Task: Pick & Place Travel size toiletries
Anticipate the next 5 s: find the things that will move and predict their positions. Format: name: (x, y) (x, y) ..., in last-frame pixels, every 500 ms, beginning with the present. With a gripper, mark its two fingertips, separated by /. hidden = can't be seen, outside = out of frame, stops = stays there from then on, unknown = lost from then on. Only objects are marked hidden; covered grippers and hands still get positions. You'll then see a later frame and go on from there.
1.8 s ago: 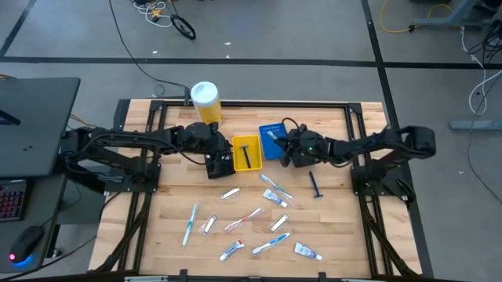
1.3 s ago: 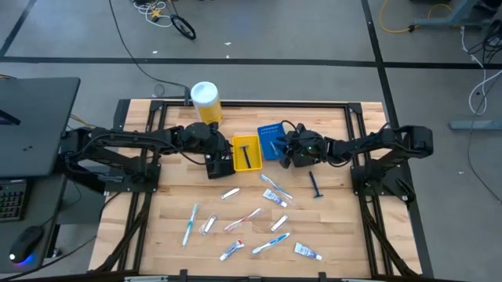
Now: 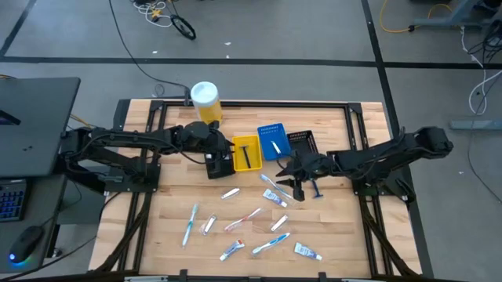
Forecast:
wrapped light blue toothbrush: (277, 187) (277, 187) (277, 187) (277, 187) (277, 187) (277, 187) (277, 187) (276, 186) (278, 177) (290, 159) (304, 145)
robot's right gripper: (276, 183)/(276, 177) (275, 190)/(275, 181) (282, 212)/(278, 203) (280, 212)/(277, 203) (281, 204)/(279, 194) (281, 193)/(281, 184) (279, 188)/(281, 180) (277, 190)/(279, 183) (279, 182)/(280, 179) (294, 157)/(295, 155) (307, 149)/(309, 147)

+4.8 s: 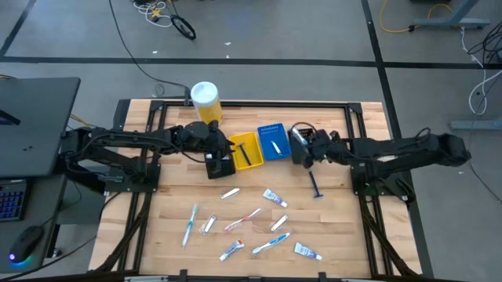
robot's left gripper: (235, 145)/(235, 151) (235, 145)/(235, 151) (235, 145)/(235, 151) (234, 146)/(235, 151) (235, 160)/(236, 166) (235, 163)/(235, 168) (233, 159)/(233, 165) stops
robot's right gripper: (306, 146)/(308, 144) (307, 152)/(309, 149) (290, 136)/(293, 131) (277, 147)/(279, 141) (268, 176)/(267, 167) (275, 196)/(274, 186) (280, 198)/(280, 188) (278, 196)/(279, 187) (274, 195)/(276, 185) (278, 204)/(280, 195) (282, 203)/(283, 196)

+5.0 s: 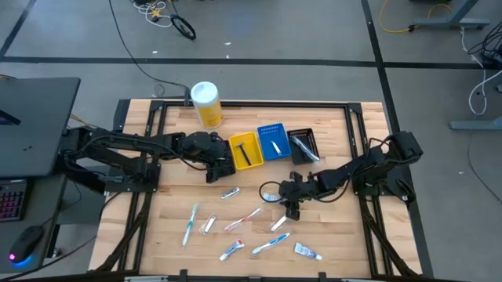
white and blue toothpaste tube: (275, 198) (272, 190) (263, 156) (258, 139) (256, 134) (253, 133) (251, 133) (242, 138) (230, 147) (217, 156) (213, 160)
robot's left gripper: (231, 158)/(231, 164) (235, 154)/(236, 160) (235, 145)/(237, 152) (240, 135)/(243, 142) (244, 130)/(246, 136) (245, 131)/(247, 136) (244, 132)/(245, 133) (240, 133)/(240, 133) (213, 147)/(213, 147) (210, 159)/(210, 160) (210, 149)/(213, 154)
robot's right gripper: (282, 203)/(283, 196) (277, 192)/(278, 186) (265, 154)/(266, 149) (262, 141)/(264, 136) (261, 135)/(263, 130) (258, 135)/(260, 130) (255, 134)/(257, 128) (255, 146)/(258, 137) (262, 152)/(265, 142) (259, 153)/(262, 143) (257, 166)/(258, 156)

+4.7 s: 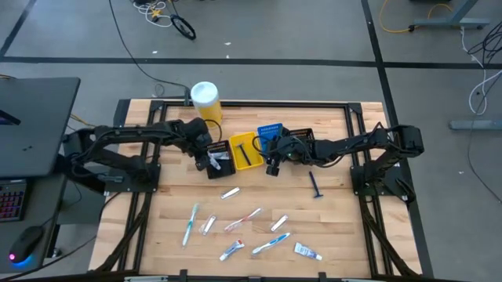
dark blue razor: (315, 185) (315, 185) (315, 185) (315, 185) (315, 185) hidden (260, 144) (250, 150) (246, 151) stops
robot's left gripper: (208, 156)/(210, 159) (213, 140)/(216, 147) (223, 150)/(225, 156) (224, 161)/(225, 168) (224, 165)/(226, 172) (225, 163)/(227, 170) (231, 153)/(233, 160) (227, 137)/(230, 144) (226, 133)/(229, 141) (203, 124)/(207, 131) (196, 131)/(199, 138)
robot's right gripper: (259, 154)/(262, 144) (259, 176)/(259, 167) (293, 192)/(297, 183) (310, 187)/(318, 182) (313, 185)/(316, 183) (284, 191)/(285, 190) (259, 149)/(260, 147) (249, 152)/(250, 150) (248, 148)/(250, 145) (251, 150)/(254, 143) (259, 157)/(260, 150)

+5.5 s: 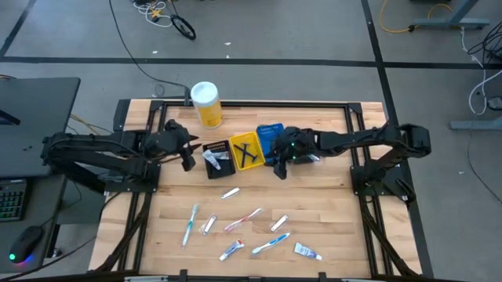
small white item in clear wrapper: (279, 223) (279, 223) (279, 223) (279, 223) (279, 223) (279, 223) (278, 223) (277, 220) (275, 165) (275, 141) (275, 136)
robot's left gripper: (198, 138)/(201, 144) (214, 145)/(216, 151) (227, 165)/(228, 171) (231, 189)/(230, 196) (237, 201)/(237, 207) (237, 202)/(236, 209) (237, 200)/(237, 206) stops
robot's right gripper: (264, 165)/(265, 158) (274, 193)/(275, 186) (279, 207)/(280, 199) (280, 212)/(280, 203) (281, 218)/(280, 209) (287, 230)/(284, 221) (282, 223)/(279, 215) (280, 220)/(279, 215) (271, 175)/(272, 170) (274, 136)/(277, 133) (273, 141)/(277, 137)

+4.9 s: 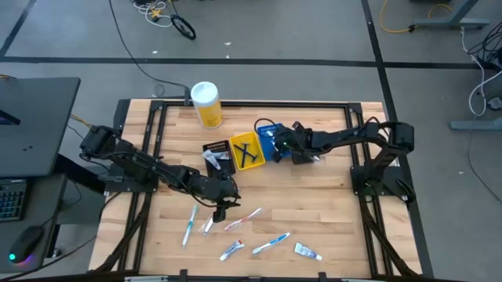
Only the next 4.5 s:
blue and white toothbrush: (271, 243) (271, 243) (271, 243) (270, 242) (268, 239) (273, 225) (289, 190) (305, 156) (307, 148) (305, 147)
robot's right gripper: (274, 141)/(277, 137) (269, 152)/(272, 146) (274, 222)/(272, 213) (278, 244)/(275, 236) (274, 237)/(273, 233) (274, 236)/(274, 234) (297, 175)/(297, 174) (316, 157)/(317, 156) (310, 152)/(312, 151) (308, 152)/(312, 149)

